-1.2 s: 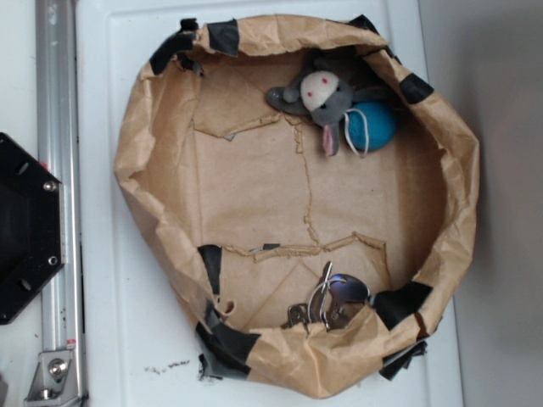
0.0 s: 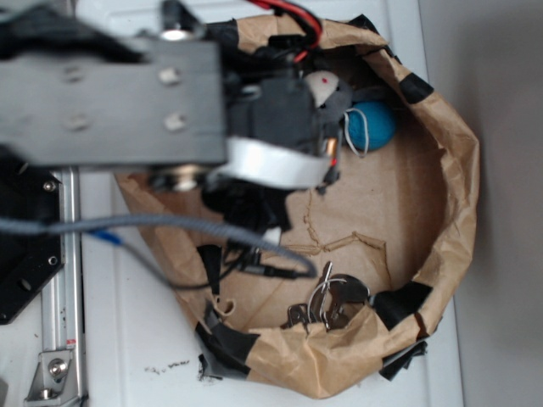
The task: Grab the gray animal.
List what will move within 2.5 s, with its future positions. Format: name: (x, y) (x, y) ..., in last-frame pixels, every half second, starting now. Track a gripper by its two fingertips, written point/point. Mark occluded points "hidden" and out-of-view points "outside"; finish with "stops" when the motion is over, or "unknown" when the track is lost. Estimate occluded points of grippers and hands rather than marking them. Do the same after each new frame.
gray plush animal: (322, 100) hidden hidden hidden hidden (327, 163)
black robot gripper: (253, 208)/(259, 89) (290, 176)/(297, 78) (317, 151)/(327, 69) (326, 130)/(334, 79) (321, 128)/(327, 85) (320, 175)/(327, 127)

